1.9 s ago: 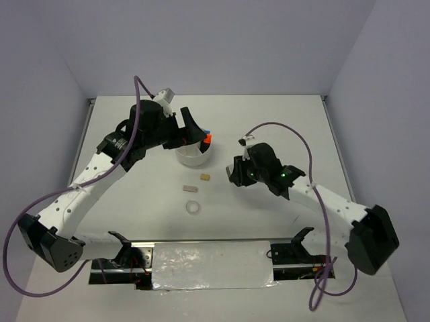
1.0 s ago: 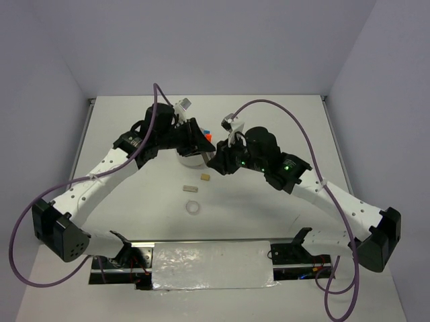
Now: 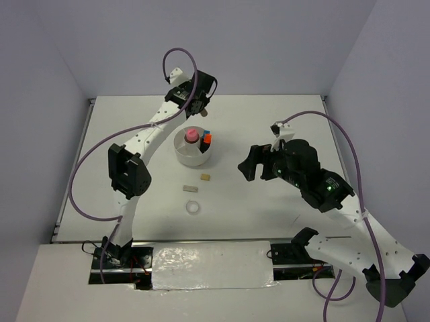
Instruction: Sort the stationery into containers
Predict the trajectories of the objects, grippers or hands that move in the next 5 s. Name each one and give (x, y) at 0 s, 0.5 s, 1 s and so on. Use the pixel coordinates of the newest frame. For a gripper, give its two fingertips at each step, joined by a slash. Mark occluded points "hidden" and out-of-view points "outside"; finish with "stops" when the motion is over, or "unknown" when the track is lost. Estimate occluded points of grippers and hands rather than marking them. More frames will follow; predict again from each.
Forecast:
robot's left gripper: (194, 106)/(200, 101) (195, 116)/(201, 110) (189, 118)/(194, 113) (188, 122)/(193, 117) (186, 124)/(195, 116) (186, 109)/(203, 95) (150, 118)/(175, 109) (173, 177)/(195, 178) (181, 182)/(201, 184) (182, 187)/(195, 189) (165, 162)/(179, 160)
robot's right gripper: (239, 165)/(261, 161) (238, 174)/(259, 167) (237, 179)/(257, 170) (237, 180)/(256, 171) (237, 180)/(256, 171) (231, 180)/(250, 171) (224, 178)/(246, 178) (232, 175)/(254, 179) (236, 178)/(257, 183) stops

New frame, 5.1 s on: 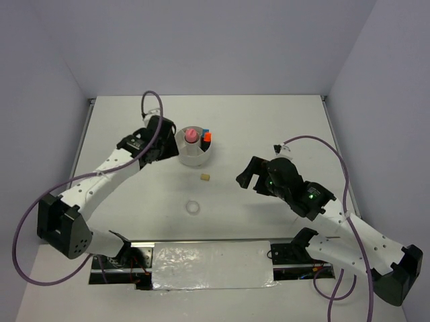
long grey eraser: hidden (165, 132) (173, 134) (176, 135) hidden hidden hidden hidden hidden hidden hidden
small tan eraser: (205, 177) (205, 177) (205, 177) (205, 177) (205, 177) (205, 177) (205, 177) hidden hidden (185, 171) (182, 163)
robot's left gripper: (161, 154)/(175, 151) (157, 136)/(167, 124) (174, 142)/(180, 129) (173, 141)/(179, 128) (174, 143)/(181, 125) (157, 128)/(170, 108) (143, 151)/(164, 140) (146, 154)/(166, 146) (158, 158)/(177, 150) (181, 169)/(189, 162) (186, 168)/(187, 166)
robot's right gripper: (238, 178)/(258, 184) (239, 178)/(259, 183) (244, 179)/(264, 185) (243, 180)/(264, 185) (241, 180)/(263, 185) (220, 181)/(240, 183) (194, 174)/(212, 175) (203, 178)/(211, 178) (193, 184)/(200, 181) (183, 175)/(188, 170) (180, 172)/(187, 166)

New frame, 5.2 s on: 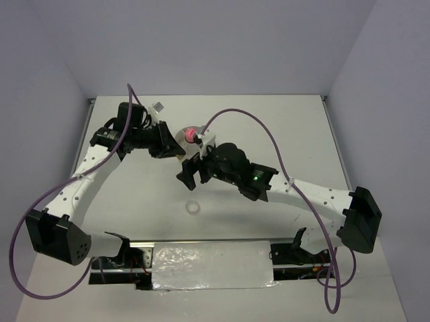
small tan eraser: (180, 157) (177, 142) (177, 136) (179, 140) stops
clear tape roll: (193, 207) (193, 207) (193, 207) (193, 207) (193, 207) (194, 208) (194, 208) (188, 187) (187, 183) (185, 180) (181, 154)
robot's left gripper: (182, 154)/(184, 153) (174, 142)/(177, 141) (176, 129)/(179, 129) (171, 134)/(183, 131) (143, 139)/(163, 132) (139, 169)/(160, 162) (145, 181)/(164, 173) (171, 186)/(184, 179) (180, 182)/(187, 178) (183, 180)/(186, 178) (176, 152)/(179, 148)
robot's right gripper: (178, 175)/(195, 159) (216, 174)/(234, 159) (225, 181)/(245, 168) (217, 183)/(237, 170) (195, 195)/(209, 191) (194, 204)/(203, 202) (199, 207)/(201, 207) (193, 185)/(194, 184) (194, 183)/(196, 183) (188, 180)/(206, 180) (241, 146)/(263, 156)

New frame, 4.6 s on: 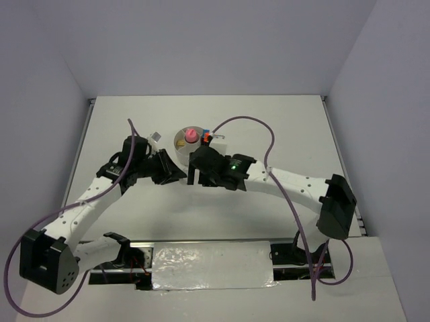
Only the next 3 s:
clear tape roll: (184, 179) (180, 150) (186, 149) (189, 148) hidden hidden hidden
robot's left gripper: (182, 177)/(185, 175) (175, 151)/(179, 147) (181, 149)/(184, 145) (185, 150)/(188, 146) (184, 156)/(188, 150) (181, 158)/(191, 144) (125, 126)/(149, 115)
robot's right gripper: (191, 178)/(214, 179) (246, 149)/(268, 159) (259, 157)/(282, 165) (260, 157)/(284, 164) (261, 157)/(285, 163) (263, 156)/(287, 163) (284, 143)/(312, 146)

